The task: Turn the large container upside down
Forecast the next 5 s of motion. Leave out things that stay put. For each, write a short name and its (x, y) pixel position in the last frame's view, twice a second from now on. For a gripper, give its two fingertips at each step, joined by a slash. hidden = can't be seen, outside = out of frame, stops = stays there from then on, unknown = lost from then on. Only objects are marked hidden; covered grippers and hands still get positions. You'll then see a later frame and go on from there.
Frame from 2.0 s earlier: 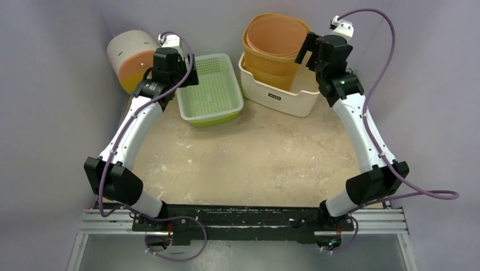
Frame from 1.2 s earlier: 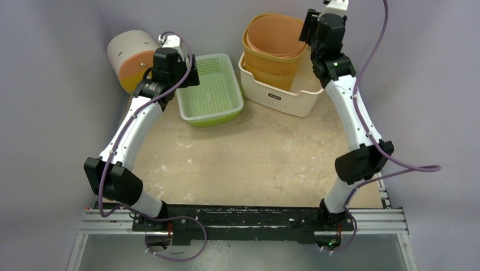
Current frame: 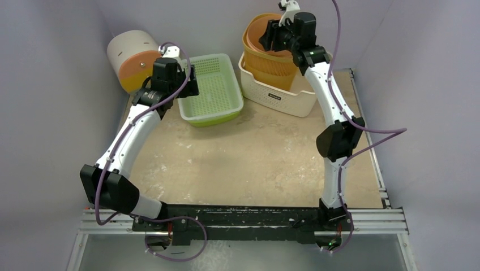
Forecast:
orange round bucket: (275, 46) (275, 46) (275, 45) (278, 46) (284, 49) (293, 52) (298, 54) (301, 55) (322, 45) (319, 25) (269, 48)
yellow slatted bin: (274, 55) (274, 55) (274, 55) (277, 56) (283, 58) (292, 62) (297, 65) (301, 66) (305, 69) stops
robot's left gripper: (177, 88)/(197, 86) (179, 88)/(198, 86) (180, 93)/(199, 91) (181, 96)/(199, 94) (181, 96)/(200, 94) (182, 100)/(200, 98) (184, 100)/(202, 99) (184, 101)/(202, 99) (185, 100)/(203, 98) (180, 88)/(199, 86) (145, 89)/(162, 80)
robot's right gripper: (261, 39)/(272, 37) (258, 38)/(268, 36) (248, 39)/(259, 36) (249, 41)/(261, 38) (254, 41)/(255, 41) (269, 51)/(269, 51) (272, 59)/(281, 56) (273, 57)/(273, 57) (292, 37)/(293, 37) (306, 5)/(306, 5) (253, 41)/(254, 41)

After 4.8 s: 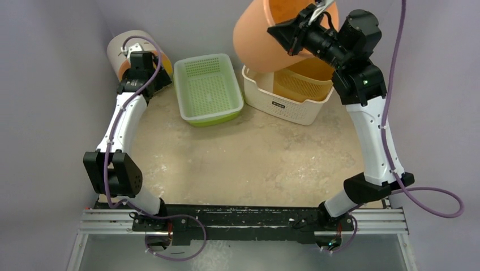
orange round bucket: (281, 31) (244, 84) (233, 128) (210, 145) (214, 154) (220, 152) (224, 147) (232, 144) (241, 139) (245, 130) (248, 136)
robot's left gripper: (150, 88)/(167, 80) (145, 87)/(162, 78) (149, 90)/(165, 80) (153, 93)/(170, 85) (154, 93)/(170, 85) (156, 95)/(173, 88) (153, 93)/(171, 86) (151, 94)/(170, 87) (153, 96)/(171, 90) (155, 100)/(174, 94) (157, 101)/(175, 96)
robot's right gripper: (270, 26)/(270, 26) (227, 81)/(227, 81) (222, 122)/(222, 122) (199, 137)/(199, 137) (230, 139)/(230, 139) (235, 137)/(235, 137) (226, 132)/(226, 132) (266, 134)/(266, 135) (276, 133)/(275, 134) (283, 132)/(283, 134) (284, 149)/(285, 152)

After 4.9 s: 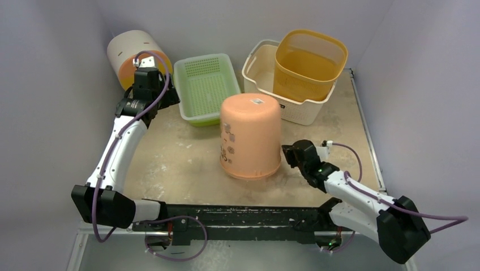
orange round bucket: (251, 136) (229, 138) (208, 140) (177, 143) (134, 144) (126, 143) (121, 144) stops
yellow slatted bin: (308, 70) (308, 70) (308, 70) (308, 70) (308, 70) (308, 70) (308, 70) (308, 70) (310, 73) (313, 76) (283, 77)
robot's left gripper: (157, 101)/(175, 96) (157, 101)/(175, 96) (162, 99)/(181, 95) (161, 87)/(181, 82) (163, 88)/(182, 82) (170, 118)/(188, 113) (154, 134)/(174, 128) (160, 122)/(179, 116) (170, 109)/(188, 104) (171, 111)/(189, 107) (171, 107)/(188, 101)
robot's right gripper: (283, 146)/(284, 149) (282, 147)/(285, 152) (261, 133)/(273, 141) (214, 150)/(233, 153) (166, 144)/(185, 144) (191, 141)/(211, 142) (234, 102)/(257, 104) (256, 56)/(282, 57) (269, 63)/(285, 62) (279, 62)/(280, 62) (290, 38)/(292, 38)

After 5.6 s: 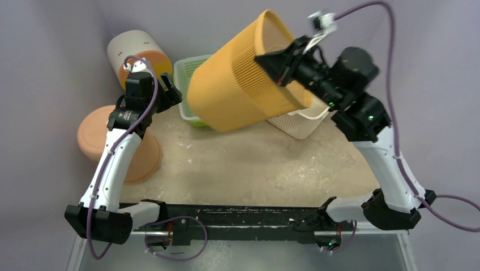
yellow slatted bin: (246, 79) (223, 131) (199, 149) (220, 152) (221, 148) (206, 143) (227, 141) (239, 134) (245, 125) (250, 119) (253, 137)
robot's left gripper: (162, 102)/(180, 93) (146, 99)/(165, 89) (145, 101)/(164, 90) (145, 101)/(164, 90) (149, 102)/(168, 93) (147, 97)/(167, 87) (148, 97)/(167, 88) (149, 99)/(168, 90) (151, 102)/(170, 94) (152, 103)/(171, 95) (155, 105)/(173, 97)
robot's right gripper: (256, 56)/(257, 55) (222, 120)/(223, 120) (225, 145)/(226, 145) (261, 153)/(261, 153) (249, 142)/(249, 143) (243, 134)/(243, 134) (275, 133)/(274, 134) (280, 134)/(280, 135) (289, 133)/(289, 134) (293, 140)/(293, 141) (289, 152)/(290, 154)

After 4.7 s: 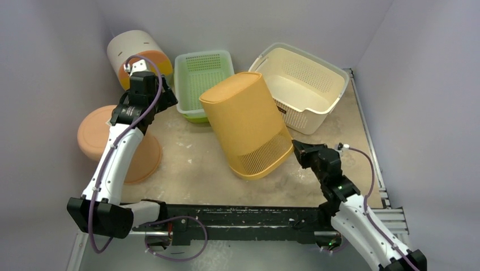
yellow slatted bin: (247, 125) (259, 147) (233, 153) (227, 154) (222, 156) (200, 153) (172, 145) stops
robot's left gripper: (153, 105)/(172, 97) (155, 105)/(174, 97) (157, 104)/(176, 97) (160, 95)/(180, 89) (169, 78)/(190, 72) (177, 73)/(198, 69) (168, 77)/(190, 73) (171, 82)/(192, 78) (171, 80)/(193, 76) (174, 85)/(195, 81) (175, 86)/(196, 82)
robot's right gripper: (292, 145)/(292, 147) (292, 163)/(294, 166) (287, 148)/(295, 156) (269, 155)/(286, 163) (260, 178)/(279, 184) (230, 174)/(249, 177) (216, 160)/(237, 162) (247, 91)/(270, 94) (259, 76)/(275, 75) (271, 80)/(285, 77) (273, 93)/(286, 88)

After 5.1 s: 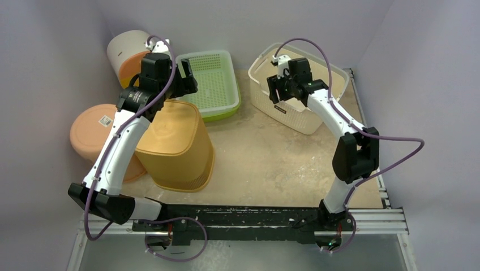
large cream laundry basket: (297, 88) (303, 91) (309, 93) (291, 74) (271, 66) (283, 71) (299, 79) (302, 80) (301, 82) (299, 86) (298, 88)
robot's left gripper: (175, 87)/(196, 83) (174, 89)/(196, 85) (172, 90)/(194, 86) (168, 89)/(190, 85) (160, 87)/(183, 82) (158, 86)/(182, 81) (167, 86)/(189, 82) (174, 88)/(196, 84) (179, 88)/(200, 85) (181, 89)/(202, 86) (182, 89)/(203, 86)
robot's right gripper: (271, 97)/(283, 91) (271, 105)/(280, 101) (275, 98)/(276, 97) (267, 53)/(268, 53) (269, 44)/(269, 44) (312, 60)/(311, 61) (328, 74)/(327, 74) (330, 77)/(329, 78) (332, 84)/(331, 87) (326, 102)/(327, 105) (334, 98)/(336, 101)

